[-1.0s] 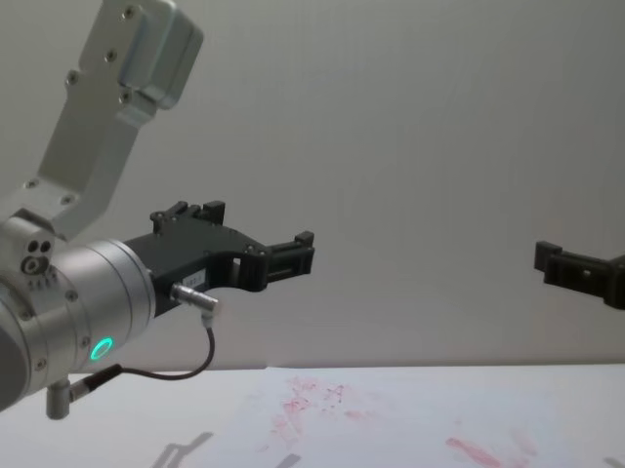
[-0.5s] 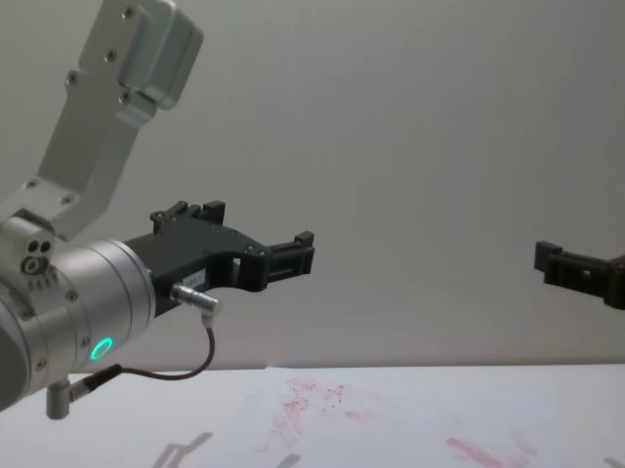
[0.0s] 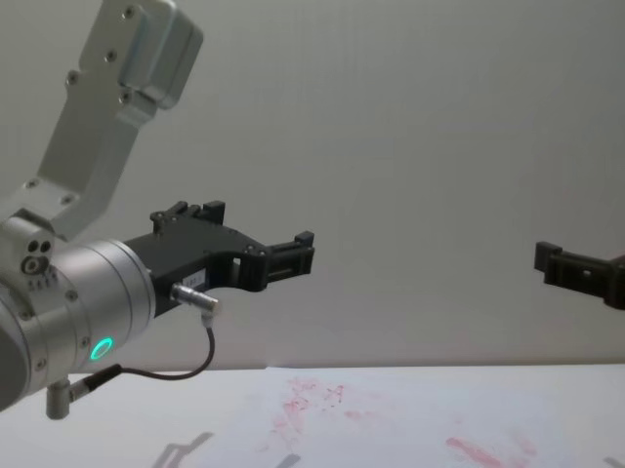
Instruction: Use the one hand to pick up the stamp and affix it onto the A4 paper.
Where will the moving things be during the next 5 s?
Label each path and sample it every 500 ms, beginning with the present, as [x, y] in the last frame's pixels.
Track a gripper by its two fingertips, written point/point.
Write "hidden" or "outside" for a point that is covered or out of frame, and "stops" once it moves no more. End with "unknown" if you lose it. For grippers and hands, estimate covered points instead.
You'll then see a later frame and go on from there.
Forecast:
wooden block stamp: hidden hidden hidden hidden hidden hidden hidden [587, 387] [548, 388] [519, 405] [514, 432]
right gripper: [543, 254]/[623, 225] [583, 291]/[623, 260] outside outside outside outside outside [566, 395]/[598, 384] [530, 396]/[561, 386] [503, 412]/[534, 405] [497, 437]/[530, 434]

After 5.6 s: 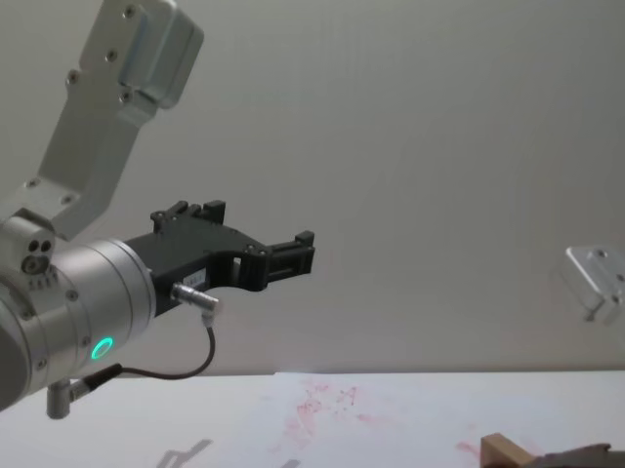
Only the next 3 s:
wooden block stamp: [508, 465] [489, 361] [553, 347] [623, 420] hidden hidden hidden
right gripper: [490, 466]/[524, 466] [471, 370]/[503, 365] [534, 358]/[565, 354] outside outside outside outside

